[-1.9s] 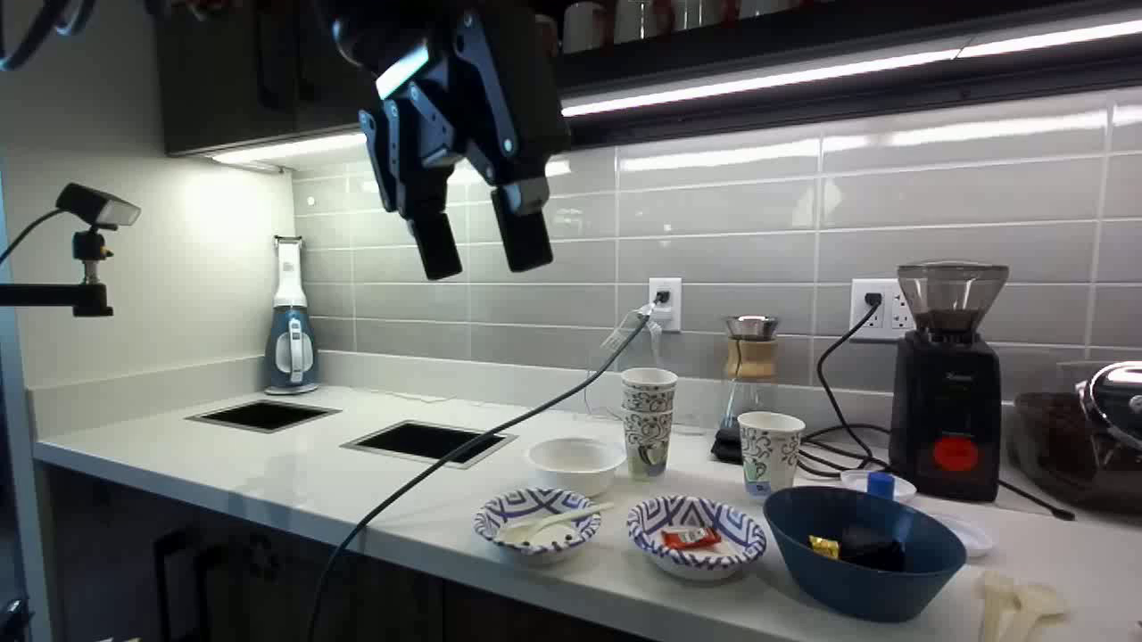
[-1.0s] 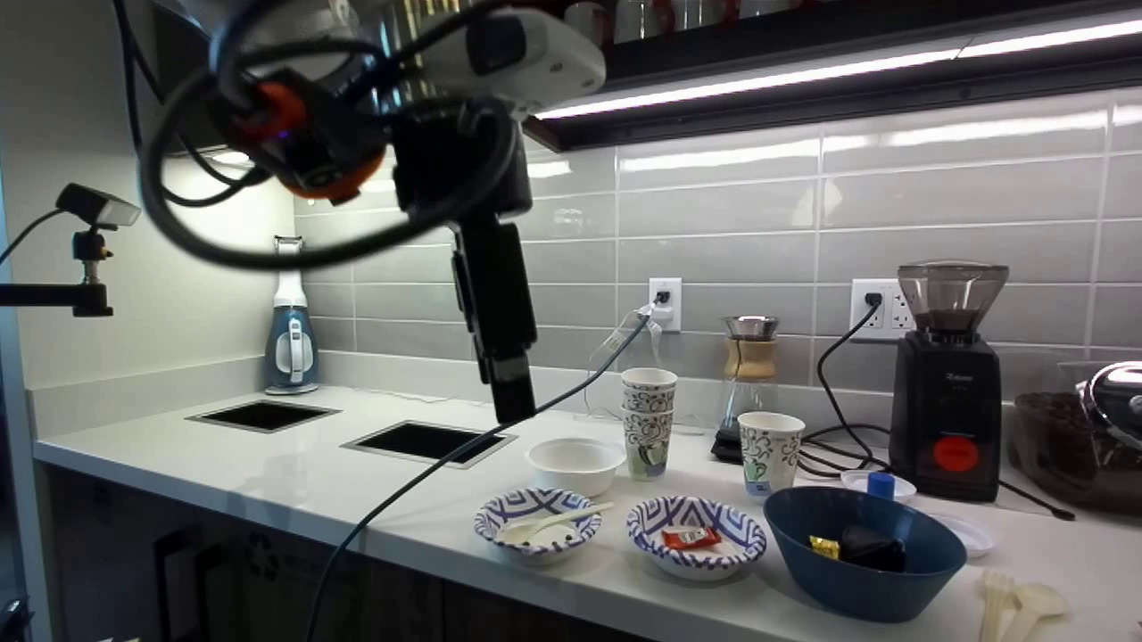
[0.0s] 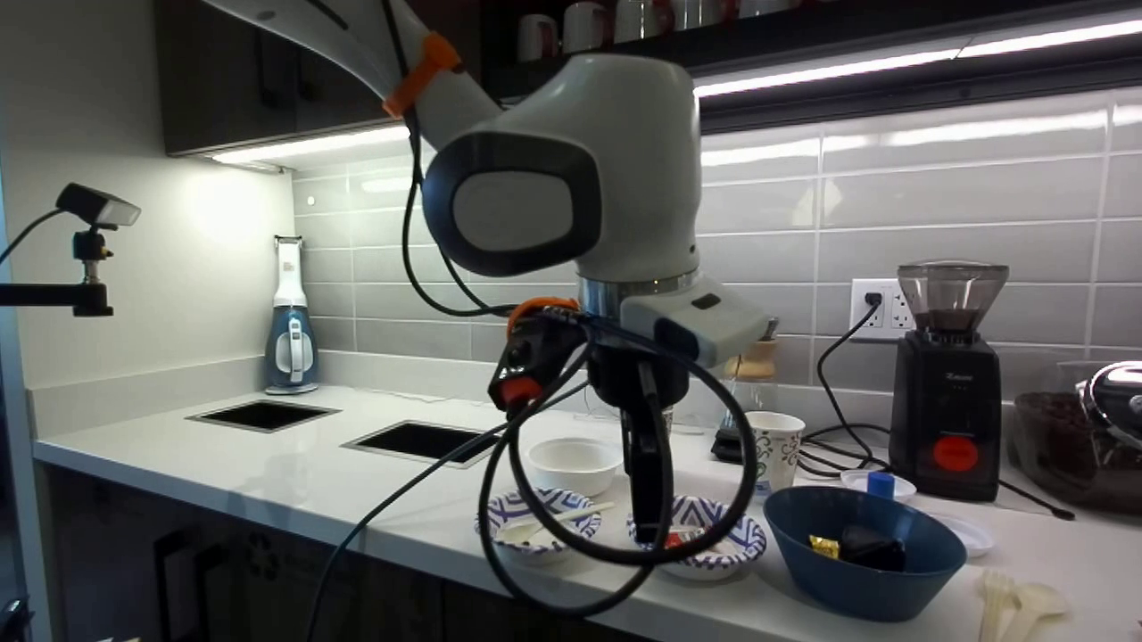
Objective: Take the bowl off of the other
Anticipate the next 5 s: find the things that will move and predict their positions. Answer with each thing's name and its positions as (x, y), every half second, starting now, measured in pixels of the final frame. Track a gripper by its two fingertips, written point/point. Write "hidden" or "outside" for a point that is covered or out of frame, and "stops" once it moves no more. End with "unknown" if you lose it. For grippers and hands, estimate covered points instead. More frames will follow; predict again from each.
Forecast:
gripper: (648, 537)/(640, 467) (661, 540)/(651, 470) (690, 555)/(680, 482) (707, 562)/(698, 506) (715, 564)/(708, 526) (716, 563)/(706, 523) (716, 553)/(709, 527) (711, 555)/(705, 532) (707, 553)/(703, 539) (706, 546)/(705, 542) (708, 533)/(708, 532)

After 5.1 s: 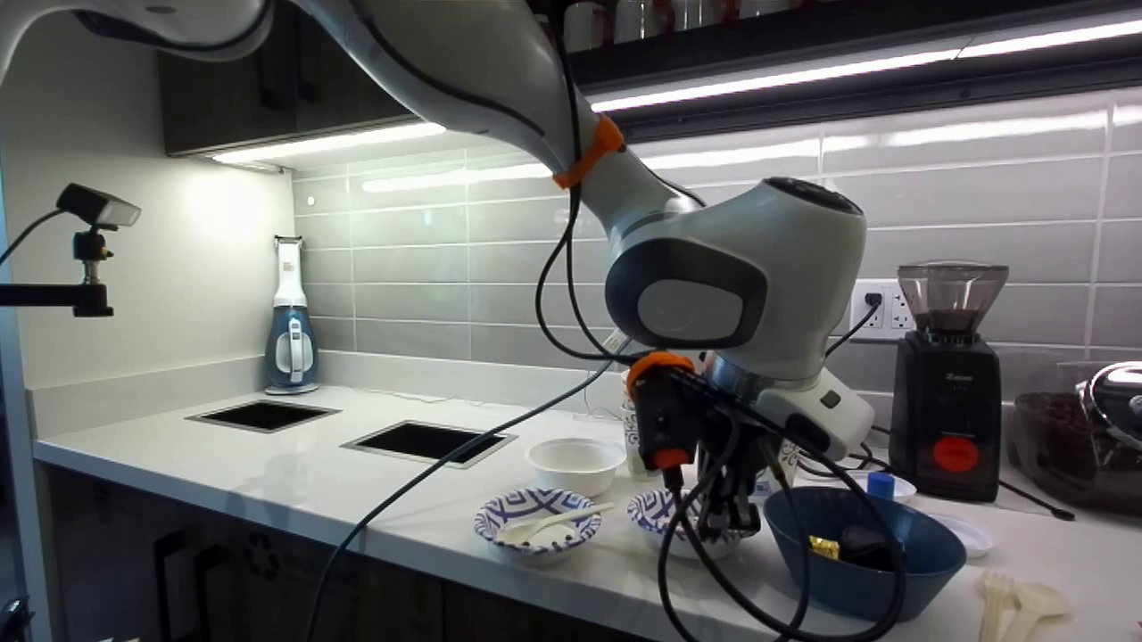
blue patterned paper bowl: (691, 521) (688, 513) (681, 495) (690, 462) (767, 410) (853, 400) (899, 409) (936, 435) (985, 472) (1034, 509) (1068, 537)
gripper: (707, 531)/(706, 530) (703, 512)/(703, 511) (695, 494)/(695, 493) (700, 466)/(700, 465) (771, 411)/(771, 409) (905, 390)/(905, 388) (906, 395)/(906, 393) (978, 426)/(978, 424) (1109, 505)/(1109, 503) outside outside

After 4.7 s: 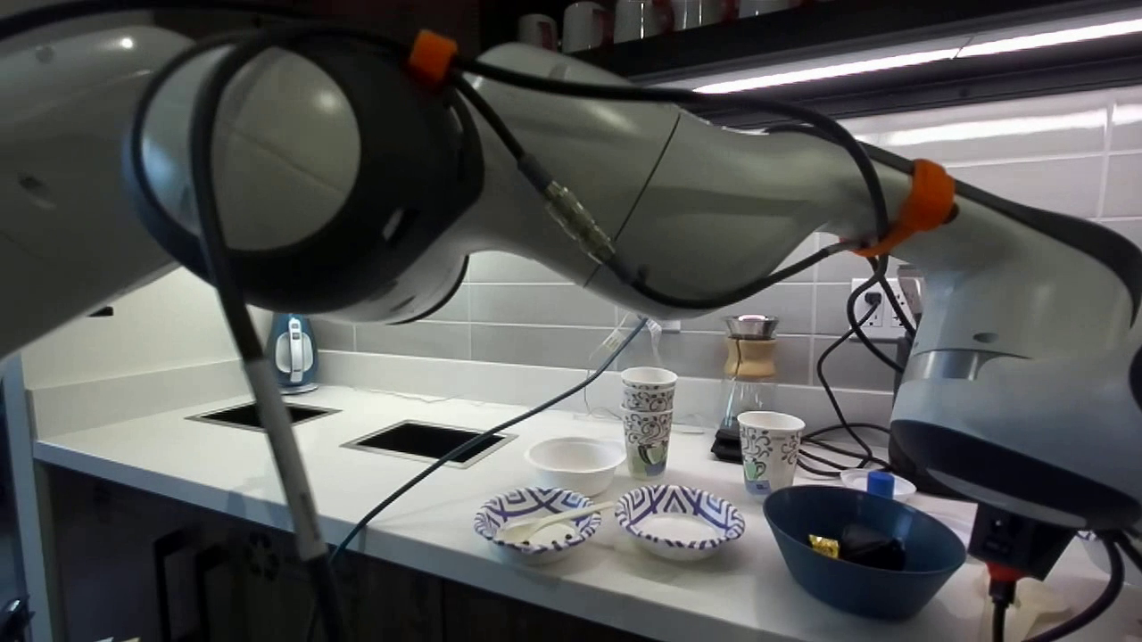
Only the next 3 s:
blue patterned paper bowl: (1056, 526) (1077, 546) (1096, 564) stops
gripper: outside outside outside (1140, 544)/(1120, 460) (1030, 407)/(982, 339) (986, 308)/(908, 263) (1042, 253)/(908, 245)

